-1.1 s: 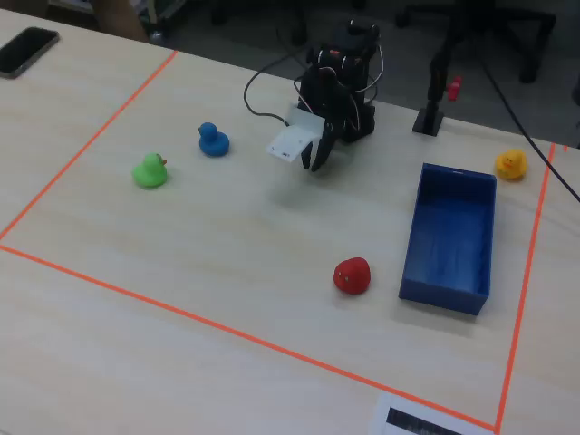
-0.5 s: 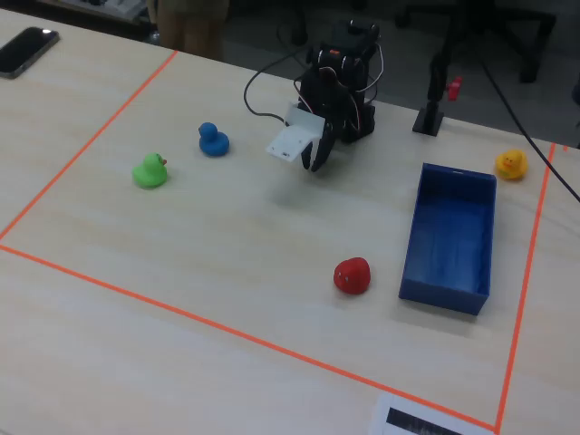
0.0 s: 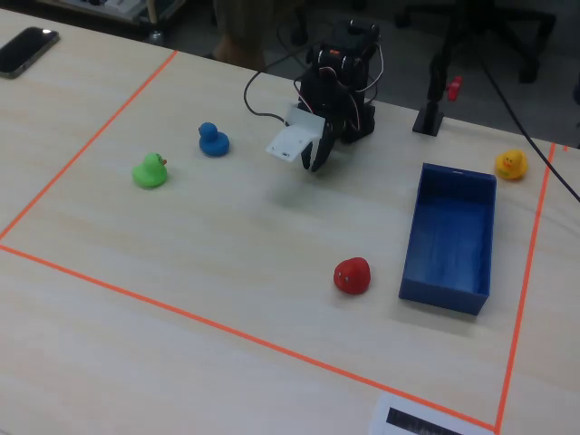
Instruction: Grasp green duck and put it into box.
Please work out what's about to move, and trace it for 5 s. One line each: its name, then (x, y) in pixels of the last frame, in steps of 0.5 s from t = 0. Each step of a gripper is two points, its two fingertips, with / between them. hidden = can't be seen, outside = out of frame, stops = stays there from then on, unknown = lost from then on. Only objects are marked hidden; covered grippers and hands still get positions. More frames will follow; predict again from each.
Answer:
gripper: (310, 170)/(310, 171) (310, 170)/(310, 171) (310, 170)/(310, 171) (310, 170)/(310, 171) (245, 139)/(251, 145) (130, 86)/(130, 105) (132, 112)/(133, 135) (142, 142)/(144, 166) (141, 155)/(143, 180) (146, 167)/(149, 192) (145, 168)/(145, 171)

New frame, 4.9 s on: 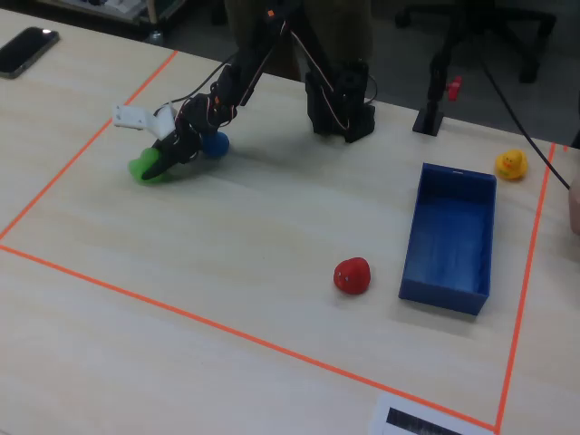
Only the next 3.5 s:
green rubber duck: (148, 168) (160, 139) (351, 150) (459, 184) (472, 207) (449, 203) stops
gripper: (142, 170)/(142, 176) (159, 150)/(159, 151) (369, 160)/(372, 162) (451, 184)/(456, 185) (420, 205)/(455, 217) (304, 167)/(304, 167) (288, 178)/(288, 178) (310, 171)/(310, 171)

